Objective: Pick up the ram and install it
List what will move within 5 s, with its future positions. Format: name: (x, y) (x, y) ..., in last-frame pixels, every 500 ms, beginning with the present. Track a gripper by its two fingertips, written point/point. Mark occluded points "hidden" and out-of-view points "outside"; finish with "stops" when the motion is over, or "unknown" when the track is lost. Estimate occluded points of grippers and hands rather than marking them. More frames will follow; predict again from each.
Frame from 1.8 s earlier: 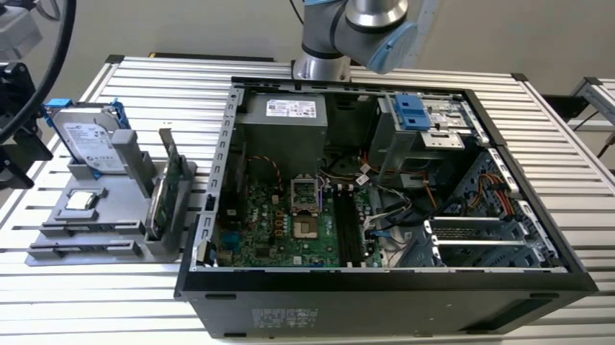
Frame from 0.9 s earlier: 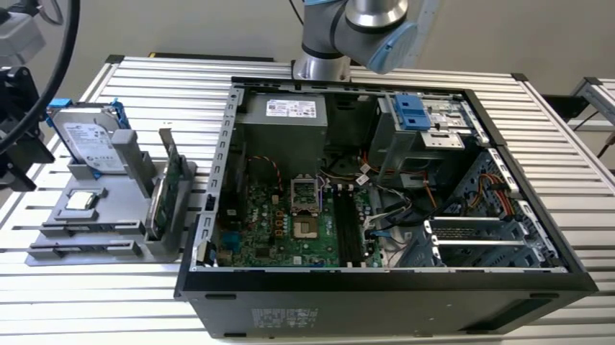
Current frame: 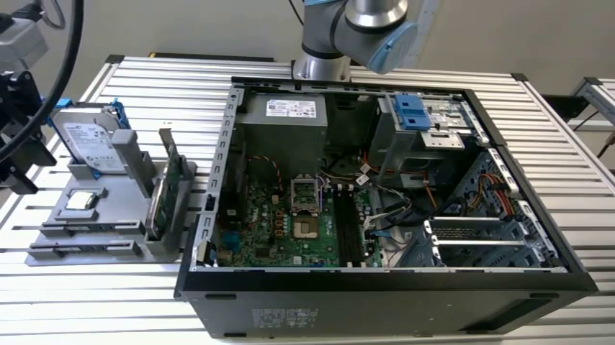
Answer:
gripper: (10, 205)/(50, 147) (11, 207)/(50, 149) (13, 208)/(51, 150) (14, 210)/(52, 152) (15, 211)/(53, 153) (16, 212)/(54, 155) (18, 214)/(56, 157) (21, 217)/(58, 159) (23, 219)/(58, 162) stops

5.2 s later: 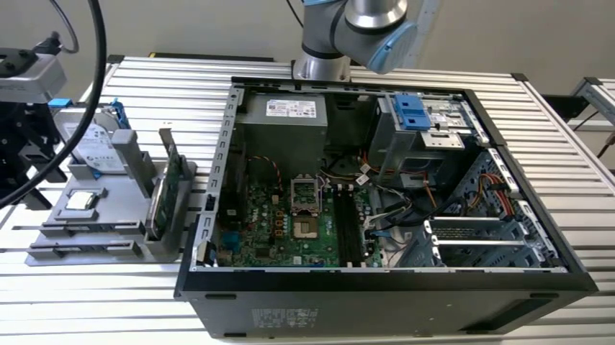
gripper: (27, 222)/(60, 165) (28, 222)/(61, 165) (29, 223)/(62, 166) (29, 224)/(62, 167) (31, 225)/(64, 168) (32, 226)/(65, 170) (34, 228)/(66, 171) (35, 229)/(67, 172) (38, 231)/(68, 175) (41, 233)/(70, 177) (44, 236)/(72, 180)

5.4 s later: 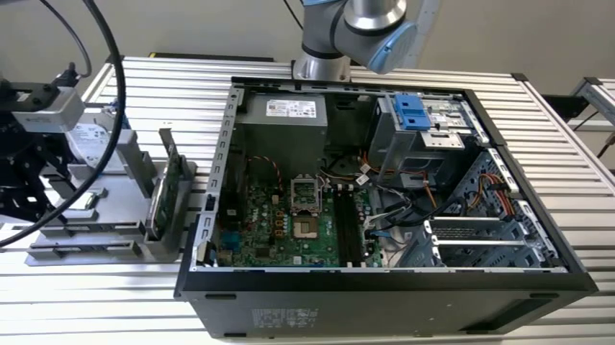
gripper: (46, 237)/(73, 182) (48, 239)/(75, 183) (50, 241)/(76, 186) (52, 243)/(78, 188) (53, 245)/(79, 190) (53, 245)/(79, 190) (54, 246)/(80, 191) (56, 248)/(81, 193) (57, 250)/(82, 195) (59, 253)/(83, 198) (60, 255)/(84, 200)

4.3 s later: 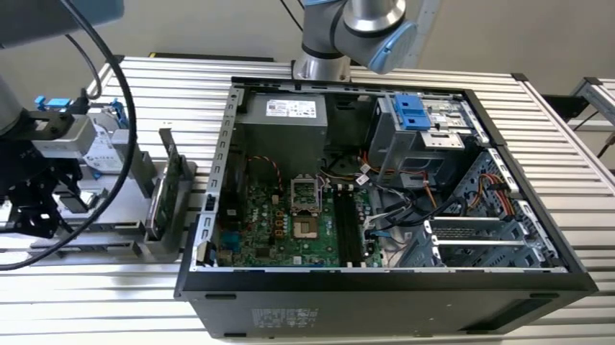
gripper: (58, 252)/(82, 197) (60, 254)/(84, 199) (61, 256)/(85, 202) (62, 260)/(86, 206) (64, 262)/(87, 208) (65, 264)/(88, 210) (67, 266)/(90, 212) stops

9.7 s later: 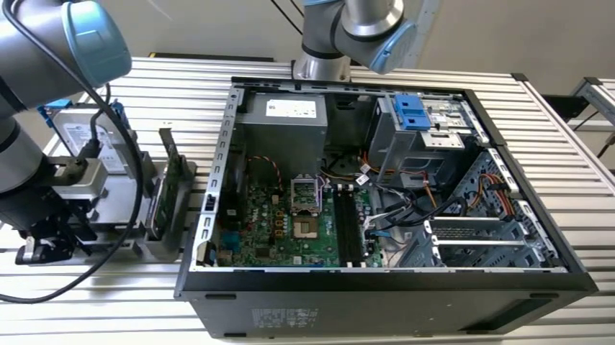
gripper: (72, 274)/(93, 221) (72, 275)/(93, 221) (87, 250)/(87, 250) stops

